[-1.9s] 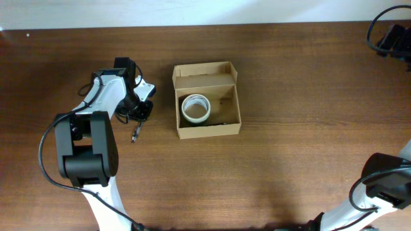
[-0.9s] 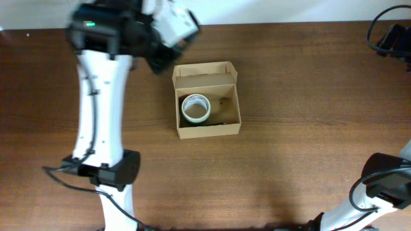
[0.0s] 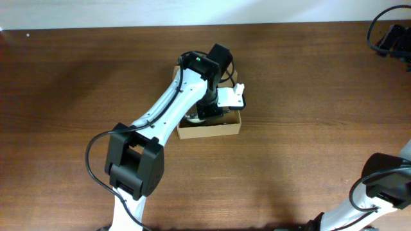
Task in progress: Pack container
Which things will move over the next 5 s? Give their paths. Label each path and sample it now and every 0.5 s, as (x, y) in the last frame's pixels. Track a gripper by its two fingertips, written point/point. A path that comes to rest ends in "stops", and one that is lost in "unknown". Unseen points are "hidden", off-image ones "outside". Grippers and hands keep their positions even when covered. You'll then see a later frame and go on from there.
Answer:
dark pen: (204, 117) hidden (212, 126) stops
cardboard box with hinged lid: (207, 101) (207, 102) (207, 102) (207, 102) (207, 102) (207, 102) (208, 100) (207, 96) (207, 89) (210, 93) (208, 106)
robot's left gripper: (213, 114)/(213, 115) (210, 118)/(211, 124) (204, 79)/(212, 94) (104, 39)/(116, 41) (147, 71)/(147, 71) (172, 90)/(172, 90) (179, 81)/(179, 81) (181, 79)/(182, 78) (182, 67)/(182, 67) (189, 55)/(189, 55) (175, 67)/(175, 67)
robot's right gripper: (377, 46)/outside (377, 46)/outside (377, 46)/outside (381, 29)/outside (290, 64)/(290, 64) (249, 75)/(249, 75) (240, 84)/(240, 84) (235, 79)/(235, 79) (230, 73)/(230, 73) (238, 60)/(238, 60) (221, 90)/(221, 90)

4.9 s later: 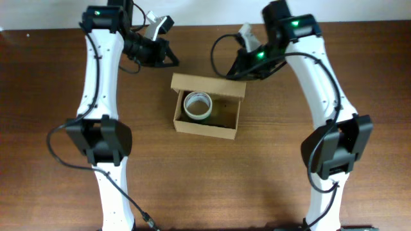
robot's left gripper: (179, 63)/(179, 63) (179, 75)/(179, 75) (146, 76)/(146, 76) (175, 109)/(175, 109) (179, 116)/(179, 116) (174, 90)/(177, 92) (103, 50)/(151, 66) (97, 68)/(145, 84) stops
robot's right gripper: (227, 81)/(227, 81) (224, 108)/(224, 108) (256, 94)/(256, 94) (240, 106)/(240, 106) (234, 120)/(234, 120) (240, 100)/(240, 100) (290, 59)/(317, 52) (286, 64)/(337, 51) (311, 48)/(369, 42) (341, 80)/(391, 88) (315, 140)/(351, 148)

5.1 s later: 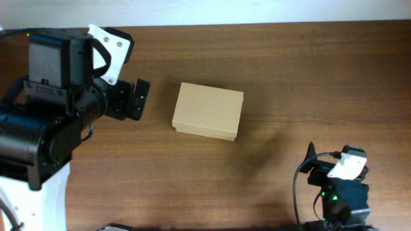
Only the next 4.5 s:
robot's left gripper: (97, 70)/(144, 86) (97, 70)/(144, 86) (97, 70)/(144, 86) (77, 57)/(132, 72) (82, 110)/(132, 116) (92, 134)/(134, 134) (98, 140)/(135, 138) (101, 143)/(137, 143) stops
robot's right gripper: (312, 145)/(347, 152) (305, 151)/(338, 158) stops

